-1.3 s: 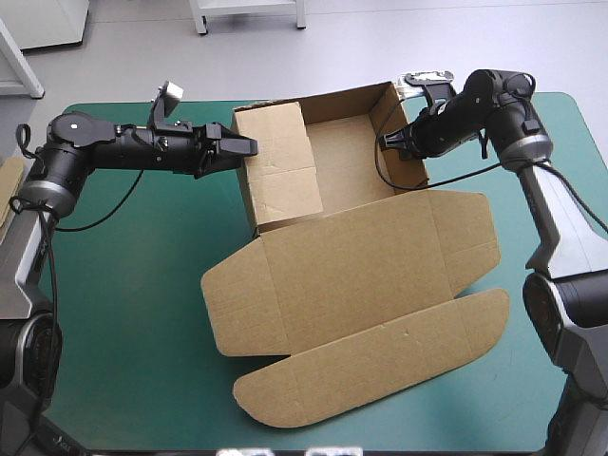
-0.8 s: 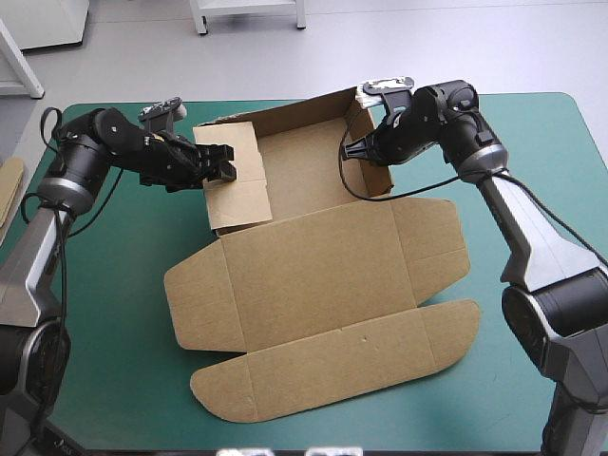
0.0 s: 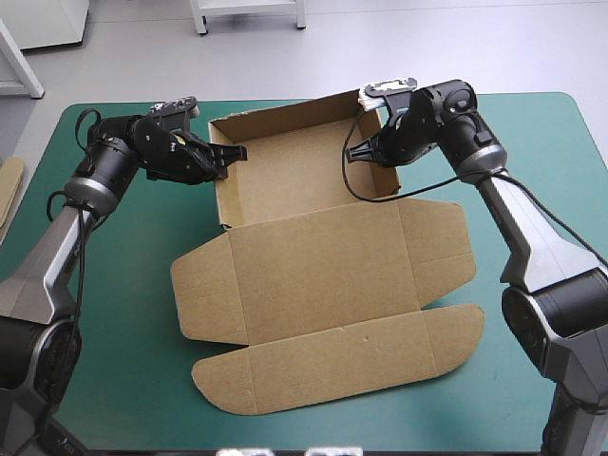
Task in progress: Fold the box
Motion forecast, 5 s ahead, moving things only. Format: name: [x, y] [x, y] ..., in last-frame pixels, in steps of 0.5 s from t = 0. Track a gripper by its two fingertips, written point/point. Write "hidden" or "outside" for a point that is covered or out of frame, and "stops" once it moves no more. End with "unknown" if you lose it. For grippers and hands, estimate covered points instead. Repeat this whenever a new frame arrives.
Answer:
brown cardboard box: [320, 262] [313, 267] [307, 275] [312, 281] stops
left gripper: [226, 175]/[215, 175] [225, 177]/[215, 178] [233, 181]/[224, 181] [242, 190]/[233, 190] [243, 190]/[234, 190] [255, 187]/[222, 183] [243, 201]/[201, 193] [218, 225]/[176, 211] [192, 283]/[151, 267] [190, 292]/[150, 277] [190, 293]/[150, 277]
right gripper: [372, 163]/[382, 162] [372, 173]/[382, 172] [375, 192]/[385, 192] [378, 199]/[388, 199] [378, 199]/[388, 199] [366, 190]/[394, 186] [373, 187]/[404, 179] [389, 188]/[416, 178] [378, 187]/[408, 179] [357, 182]/[391, 174] [359, 189]/[394, 183]

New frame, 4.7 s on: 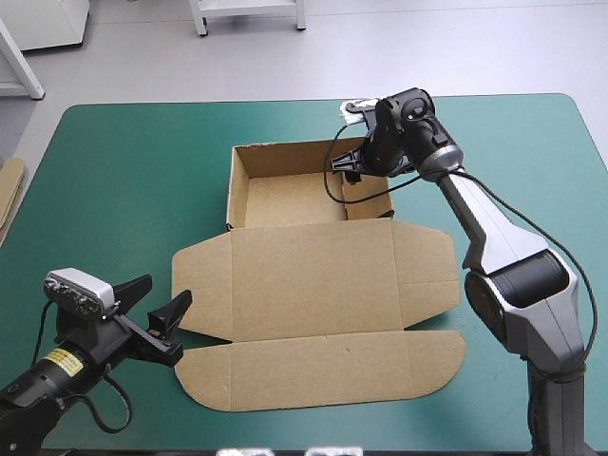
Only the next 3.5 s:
brown cardboard box: [315, 278] [317, 279] [338, 275] [426, 243] [511, 239] [525, 239] stops
right gripper: [351, 181]/[387, 175] [364, 190]/[394, 185] [396, 183]/[406, 182] [501, 173]/[512, 174] outside outside outside outside

